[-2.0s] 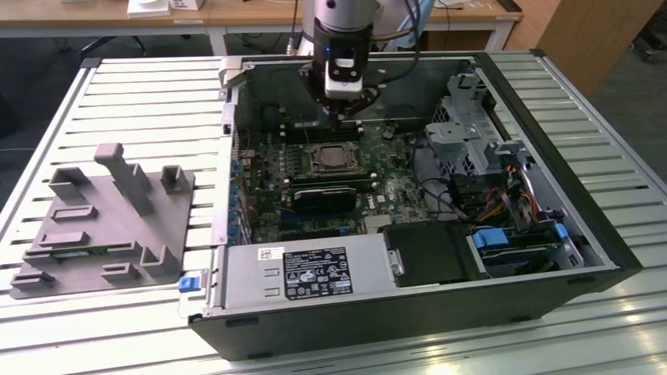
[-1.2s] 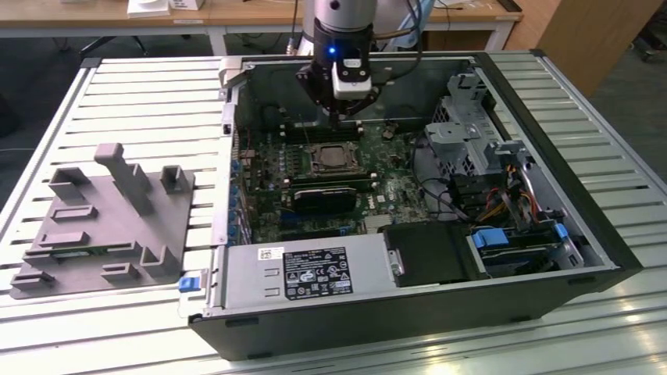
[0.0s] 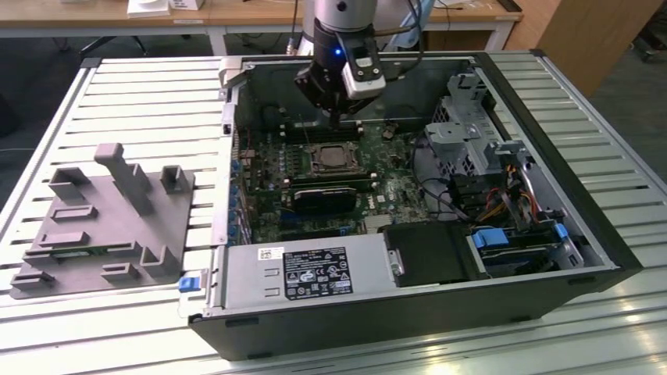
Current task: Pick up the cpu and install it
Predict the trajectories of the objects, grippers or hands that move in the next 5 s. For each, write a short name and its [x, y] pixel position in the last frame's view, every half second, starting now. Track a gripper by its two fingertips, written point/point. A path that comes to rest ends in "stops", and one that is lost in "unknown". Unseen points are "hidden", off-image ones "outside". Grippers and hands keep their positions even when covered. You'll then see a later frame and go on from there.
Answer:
gripper: [335, 135]/[334, 135] [335, 135]/[334, 135] [335, 135]/[334, 135] [333, 135]/[333, 135] [329, 135]/[329, 135] [328, 135]/[328, 135] [322, 137]/[321, 137] [313, 138]/[313, 138] [307, 138]/[307, 138] [303, 138]/[303, 138] [299, 137]/[298, 137]

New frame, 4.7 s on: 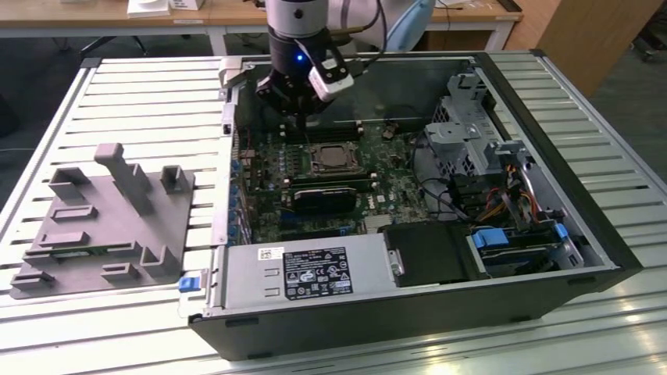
metal CPU socket lever: [306, 135] [306, 135] [306, 135] [306, 135] [307, 135] [307, 135] [307, 134] [310, 133] [322, 136] stops
gripper: [301, 137]/[301, 137] [297, 136]/[297, 136] [295, 134]/[295, 134] [294, 132]/[294, 132] [294, 132]/[294, 132] [295, 132]/[295, 132] [298, 132]/[298, 132] [304, 132]/[303, 132] [312, 131]/[312, 131] [314, 128]/[314, 129] [317, 129]/[317, 129]

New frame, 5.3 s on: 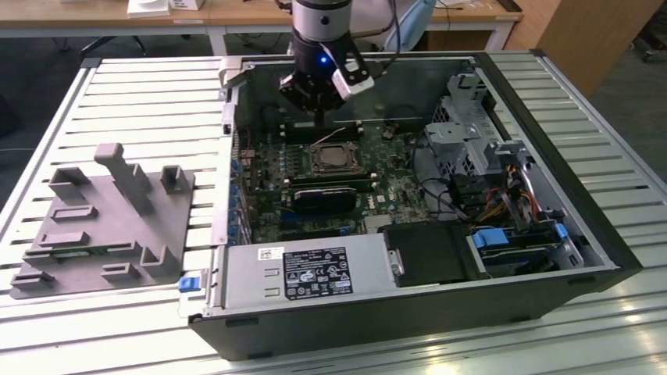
gripper: [319, 131]/[319, 131] [321, 135]/[321, 135] [322, 135]/[322, 135] [324, 136]/[324, 136] [327, 137]/[326, 137] [329, 137]/[329, 137] [332, 138]/[331, 138] [334, 139]/[333, 139] [336, 140]/[335, 140] stops

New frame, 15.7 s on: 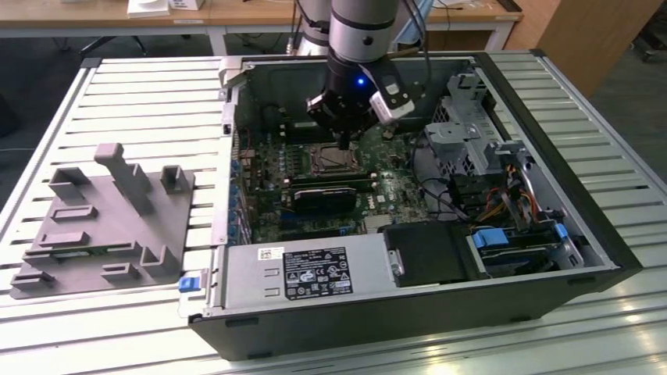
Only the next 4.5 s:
gripper: [343, 153]/[342, 153] [343, 154]/[343, 154] [343, 158]/[343, 158] [344, 161]/[344, 161] [343, 165]/[342, 165] [336, 166]/[336, 166] [332, 169]/[332, 169] stops

